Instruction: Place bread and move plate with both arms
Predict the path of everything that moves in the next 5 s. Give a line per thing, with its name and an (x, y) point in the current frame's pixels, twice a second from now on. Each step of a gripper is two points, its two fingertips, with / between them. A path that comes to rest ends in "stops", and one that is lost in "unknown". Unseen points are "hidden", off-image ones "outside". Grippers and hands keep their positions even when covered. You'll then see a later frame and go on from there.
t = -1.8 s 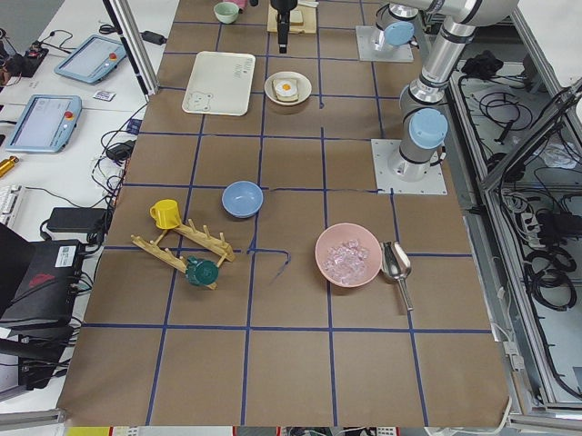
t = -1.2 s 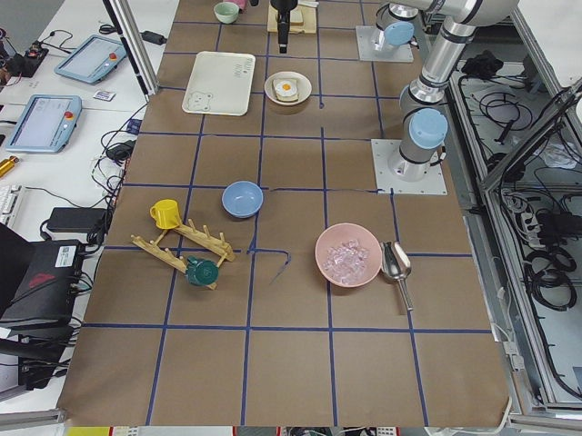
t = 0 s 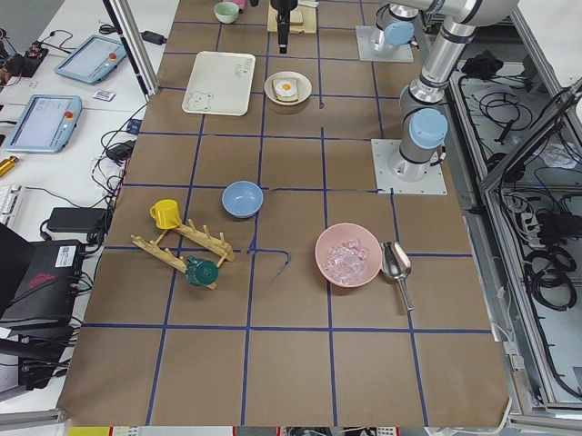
robot's left gripper: (284, 54)/(284, 36) (283, 54)/(284, 36) (284, 54)/(284, 36) (283, 54)/(284, 36) (282, 54)/(283, 35) (283, 65)/(283, 47) (286, 83)/(284, 66) (296, 102)/(292, 86) (296, 104)/(293, 89) (284, 102)/(283, 85) (282, 67)/(281, 49)
robot's right gripper: outside outside outside outside outside outside outside (272, 5)/outside (276, 17)/(279, 9) (279, 20)/(282, 12) (280, 21)/(283, 13)

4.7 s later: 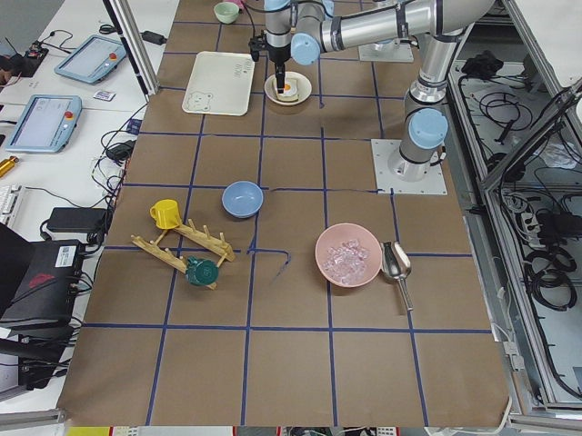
plain bread slice: hidden hidden hidden (294, 18) (292, 23) (291, 29) (290, 43) (290, 60) (290, 77) hidden hidden
robot's left gripper: (281, 92)/(280, 74) (284, 55)/(284, 36) (286, 50)/(285, 32) (280, 58)/(279, 38) (281, 58)/(280, 39) (282, 58)/(280, 39) (282, 58)/(280, 38) (282, 58)/(280, 39) (282, 58)/(280, 39) (283, 68)/(282, 49) (287, 97)/(285, 79)
robot's right gripper: (279, 20)/(282, 12) (281, 22)/(283, 14) (283, 19)/(283, 18) (286, 10)/(286, 9) outside (281, 29)/(281, 28) (282, 61)/(282, 61) (279, 74)/(280, 73) (278, 79)/(280, 78) (277, 81)/(281, 77) (263, 48)/(271, 35)

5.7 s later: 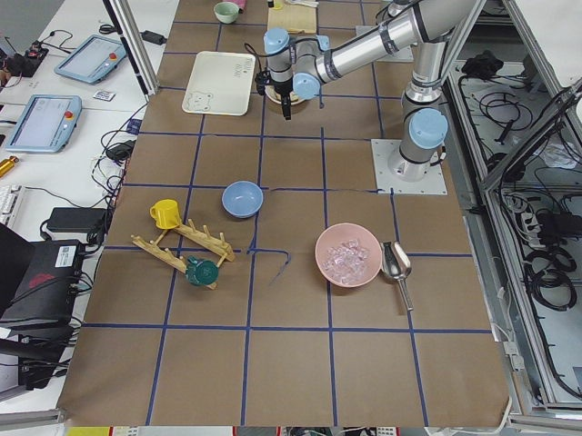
plain bread slice: hidden (289, 83) (289, 83) (286, 82) (274, 79) (262, 76) (241, 75) (222, 74) stops
round cream plate: (287, 88) (287, 88) (287, 88) (285, 87) (273, 85) (261, 82) (240, 81) (222, 81) stops
bread slice with fried egg: (286, 89) (286, 89) (286, 89) (283, 88) (271, 86) (259, 84) (239, 83) (220, 83) stops
robot's left gripper: (289, 119)/(288, 101) (292, 109)/(289, 93) (291, 112)/(289, 97) (290, 110)/(290, 105) (283, 103)/(283, 102) (266, 96)/(266, 95) (240, 89)/(240, 89) (225, 94)/(225, 93) (224, 97)/(224, 95) (234, 88)/(233, 74) (266, 67)/(265, 47)
robot's right gripper: (271, 6)/outside outside outside outside outside stops

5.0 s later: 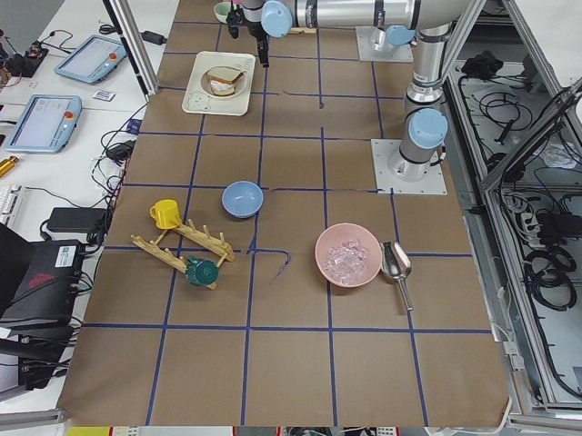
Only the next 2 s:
robot's left gripper: (265, 67)/(264, 47) (290, 49)/(288, 29) (291, 50)/(289, 31) (279, 58)/(279, 38) (278, 58)/(279, 38)

